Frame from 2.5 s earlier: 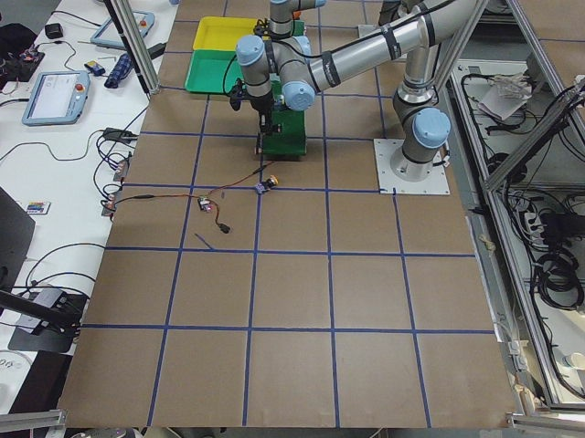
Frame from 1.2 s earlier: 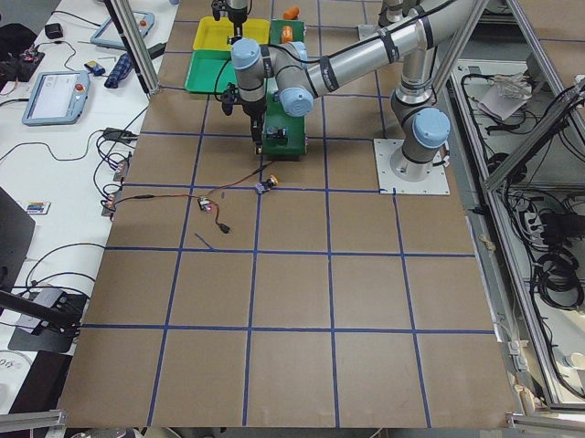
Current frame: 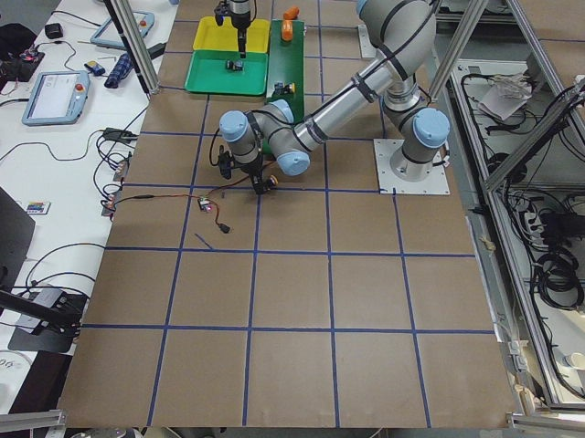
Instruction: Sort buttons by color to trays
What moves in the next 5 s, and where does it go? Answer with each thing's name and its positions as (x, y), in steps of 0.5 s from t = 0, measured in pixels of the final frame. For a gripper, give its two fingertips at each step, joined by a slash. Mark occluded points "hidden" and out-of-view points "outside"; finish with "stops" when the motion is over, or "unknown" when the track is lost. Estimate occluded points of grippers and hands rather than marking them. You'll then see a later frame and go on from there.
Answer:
yellow push button: (266, 184) (264, 179) (263, 171) (268, 147) (273, 127) (277, 133) (279, 131) (280, 129) (280, 126) (280, 122) (280, 119)
yellow push button: (284, 89) (285, 86) (285, 83) hidden hidden hidden hidden hidden hidden hidden (240, 34)
green push button: hidden hidden hidden hidden (278, 112) (278, 108) (278, 104) (278, 101) (278, 99) stops
robot's left gripper: (263, 192)/(258, 172) (266, 196)/(262, 180) (259, 183)/(257, 174) (261, 138)/(262, 129) (270, 137)/(273, 128) (274, 140)/(277, 132) (265, 135)/(272, 117) (261, 111)/(268, 93) (278, 93)/(282, 74) (285, 88)/(287, 69) (285, 87)/(287, 68)
robot's right gripper: (244, 58)/(245, 45) (260, 67)/(260, 54) (275, 67)/(275, 53) (283, 77)/(283, 63) (286, 82)/(285, 69) (280, 82)/(280, 74) (272, 69)/(271, 63) (254, 39)/(253, 34) (246, 23)/(245, 18) (243, 27)/(241, 21) (245, 29)/(241, 17)

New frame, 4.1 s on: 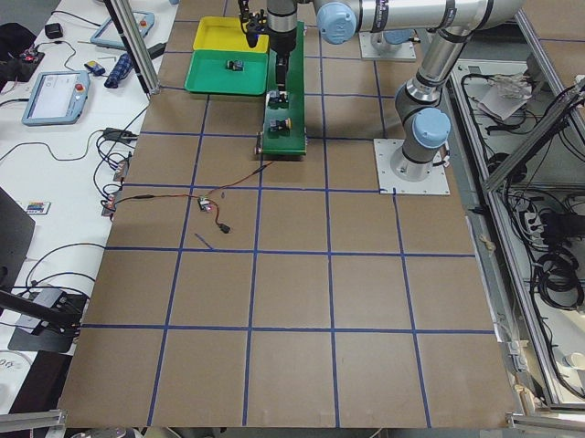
yellow push button: (280, 125) (280, 122) (280, 118) (280, 115) (280, 112) (281, 108) (281, 105) (281, 102) (281, 99) (281, 96) (281, 93)
green push button: (278, 99) (278, 96) (278, 94) (278, 92) (278, 89) (278, 86) (278, 83) (278, 80) (278, 77) (277, 74) (265, 64)
robot's left gripper: (282, 91)/(285, 72) (285, 88)/(287, 69) (285, 86)/(287, 66) (285, 81)/(289, 62) (286, 81)/(290, 62) (290, 83)/(295, 65) (290, 88)/(295, 71) (290, 93)/(295, 76) stops
robot's right gripper: (245, 23)/(244, 18) (243, 27)/(241, 22) (245, 29)/(242, 16) (253, 37)/(253, 25) (260, 53)/(263, 40) (269, 67)/(272, 53) (277, 74)/(278, 60) (279, 77)/(279, 64) (278, 80)/(278, 67) (275, 77)/(275, 71) (269, 70)/(269, 64)

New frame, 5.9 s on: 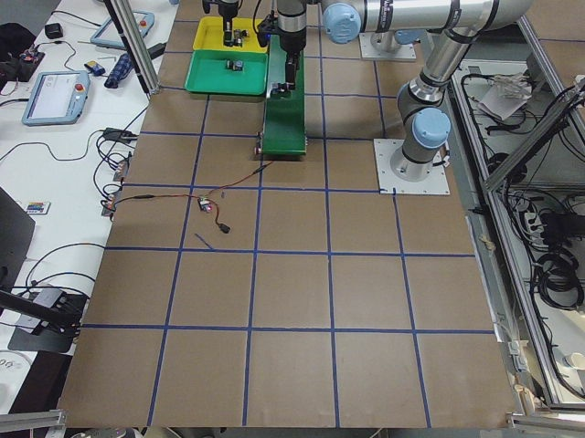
yellow push button: (281, 89) (281, 87) (281, 84) (281, 81) (281, 78) (281, 76) (281, 74) (276, 64) (269, 52) (262, 39) (249, 29)
green push button: (232, 41) (223, 50) (214, 60) (207, 67) stops
robot's left gripper: (292, 90)/(296, 71) (292, 92)/(295, 74) (294, 101)/(298, 82) (291, 108)/(296, 92) (286, 103)/(291, 87) (286, 102)/(290, 86) (285, 101)/(290, 85) (285, 102)/(290, 86) (283, 104)/(288, 87) (285, 95)/(290, 79) (298, 85)/(302, 67)
robot's right gripper: (228, 46)/(228, 39) (219, 51)/(219, 45) (222, 58)/(222, 44) (241, 64)/(241, 49) (275, 68)/(274, 54) (291, 68)/(290, 54) (285, 75)/(285, 62) (281, 77)/(280, 66) (278, 71)/(277, 64) (263, 51)/(262, 45) (245, 35)/(244, 29)

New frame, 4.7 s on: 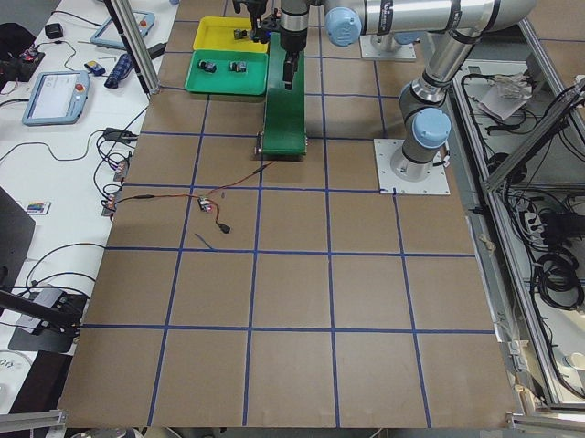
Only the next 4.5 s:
yellow push button: (260, 35) (244, 26) (240, 29) (238, 33) (236, 37) (235, 41) stops
robot's left gripper: (289, 90)/(293, 73) (300, 84)/(304, 66) (301, 82)/(306, 64) (302, 80)/(306, 61) (303, 80)/(307, 62) stops
robot's right gripper: (256, 43)/(255, 37) (242, 34)/(240, 28) (238, 34)/(236, 29) (236, 39)/(234, 33) (233, 41)/(231, 30) (232, 34)/(230, 21) (240, 12)/outside outside outside outside

